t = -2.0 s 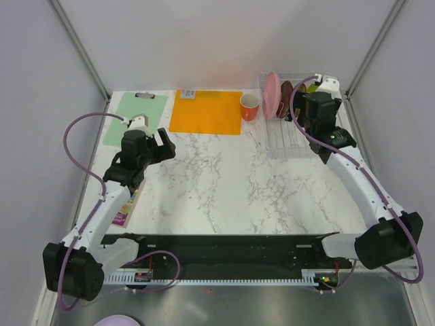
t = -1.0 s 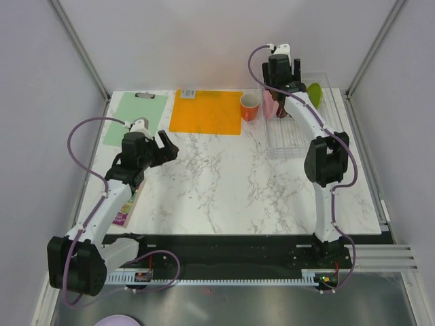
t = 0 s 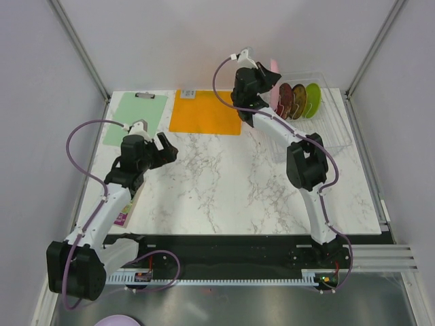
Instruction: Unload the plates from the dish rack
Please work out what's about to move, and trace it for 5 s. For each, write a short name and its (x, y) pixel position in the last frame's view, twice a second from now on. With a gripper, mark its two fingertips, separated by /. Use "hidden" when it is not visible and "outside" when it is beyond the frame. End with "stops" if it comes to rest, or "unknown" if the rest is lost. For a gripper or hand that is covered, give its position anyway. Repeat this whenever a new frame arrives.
pink plate: (273, 84) (265, 86) (249, 115) (230, 146) (211, 175) (206, 180) (200, 181) stops
red floral plate: (283, 101) hidden hidden hidden (283, 101) (283, 101) (283, 101) (283, 101) (283, 101) (282, 101) (275, 97)
robot's left gripper: (156, 156)/(176, 150) (165, 157)/(183, 153) (178, 157)/(191, 156) (184, 168)/(196, 166) (190, 168)/(190, 168) (183, 176)/(183, 176) (178, 174)/(180, 173) (168, 172)/(183, 167) (162, 167)/(179, 163) stops
robot's right gripper: (281, 74)/(281, 74) (294, 80)/(294, 80) (260, 154)/(260, 154) (238, 159)/(238, 159) (231, 164)/(231, 164) (247, 144)/(268, 142) (284, 113)/(308, 115) (291, 99)/(311, 101) (293, 94)/(295, 94) stops

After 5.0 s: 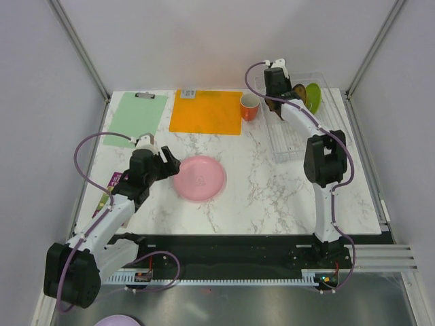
red floral plate: (275, 96) (280, 92) (263, 107) (236, 153) (222, 158) (227, 159) (214, 168) (213, 170) (202, 177) stops
robot's left gripper: (162, 166)/(178, 162) (163, 165)/(179, 161) (174, 164)/(190, 161) (187, 170)/(199, 168) (192, 172)/(204, 170) (187, 168)/(199, 166) (195, 169)/(204, 168) (199, 165)/(199, 165) (185, 176)/(185, 176) (185, 175)/(190, 173) (179, 178)/(194, 173)
robot's right gripper: (292, 94)/(293, 93) (300, 82)/(301, 82) (281, 98)/(281, 98) (250, 148)/(250, 148) (239, 152)/(240, 152) (245, 152)/(246, 152) (230, 161)/(230, 161) (233, 160)/(242, 160) (252, 151)/(267, 151) (256, 154)/(270, 154) (276, 133)/(295, 135)

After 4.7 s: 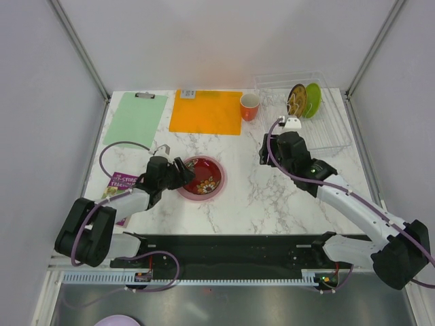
yellow patterned plate: (297, 102) (297, 102) (297, 102) (297, 101) (295, 99) (284, 98) (261, 136) (232, 166) (216, 171) (211, 166) (205, 169)
robot's left gripper: (183, 178)/(194, 175) (175, 175)/(192, 169) (178, 163)/(196, 160) (178, 161)/(196, 159) (177, 159)/(195, 157) (179, 160)/(196, 158) (189, 167)/(203, 165) (194, 176)/(206, 174) (202, 176)/(211, 175) (203, 165)/(203, 165) (195, 167)/(195, 167)
robot's right gripper: (261, 152)/(276, 151) (293, 117)/(312, 120) (301, 90)/(315, 92) (304, 93)/(310, 92) (308, 91)/(308, 91) (319, 75)/(319, 75) (270, 135)/(270, 135) (245, 157)/(245, 157) (227, 163)/(227, 163) (225, 164)/(234, 165) (249, 154)/(265, 155)

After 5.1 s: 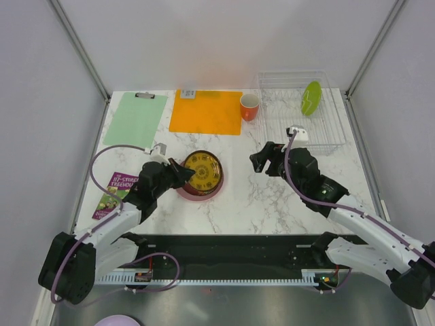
green plate: (311, 98) (311, 98) (311, 98) (311, 98) (311, 98) (311, 98) hidden hidden (272, 132) (257, 156) (236, 172)
robot's left gripper: (193, 171)/(193, 171) (189, 174)/(189, 174) (187, 177)/(199, 171) (175, 169)/(192, 164) (174, 164)/(192, 162) (180, 163)/(198, 163) (182, 160)/(199, 160) (180, 158)/(197, 159) (181, 163)/(196, 163) (196, 170)/(207, 171) (215, 175)/(229, 174)
robot's right gripper: (251, 156)/(269, 157) (250, 159)/(268, 159) (251, 159)/(269, 159) (281, 135)/(304, 137) (320, 95)/(339, 100) (317, 95)/(323, 96) (320, 94)/(320, 94) (331, 80)/(331, 80) (297, 109)/(297, 109) (268, 157)/(268, 157) (247, 168)/(247, 168)

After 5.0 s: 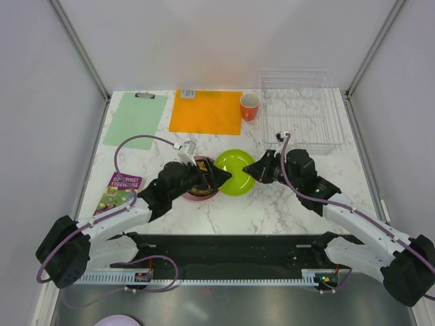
green plate: (235, 173) (228, 173) (237, 188) (279, 204) (271, 211) (273, 218) (262, 220) (260, 207) (268, 185) (257, 179) (249, 182)
robot's left gripper: (215, 174)/(230, 174) (216, 163)/(222, 163) (206, 169)/(211, 169) (211, 173)/(216, 173) (242, 186)/(249, 189) (248, 197)/(256, 199) (253, 200)/(261, 202) (249, 192)/(260, 195) (226, 175)/(242, 179) (225, 179)/(242, 183) (238, 174)/(238, 174)
robot's right gripper: (245, 169)/(245, 169) (235, 169)/(235, 169) (243, 166)/(246, 165) (254, 167)/(256, 167) (284, 183)/(297, 187) (281, 209)/(293, 213) (278, 219)/(281, 220) (282, 202)/(282, 202) (289, 186)/(289, 186) (277, 179)/(277, 179) (267, 184)/(269, 185)

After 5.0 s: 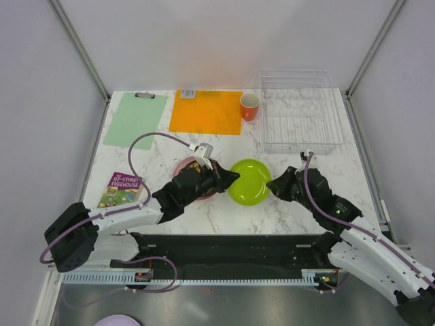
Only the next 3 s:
green plate: (249, 182) (217, 176) (198, 175) stops
robot's left gripper: (238, 174)/(238, 174) (206, 170)/(206, 170) (187, 170)/(187, 170) (184, 178)/(194, 175) (175, 182)/(194, 178) (162, 165)/(184, 161) (141, 153)/(165, 151)
robot's right gripper: (267, 184)/(269, 185) (264, 180)/(274, 183) (262, 182)/(274, 185) (262, 184)/(274, 186) (262, 184)/(274, 186) (269, 174)/(283, 175) (291, 153)/(307, 154)

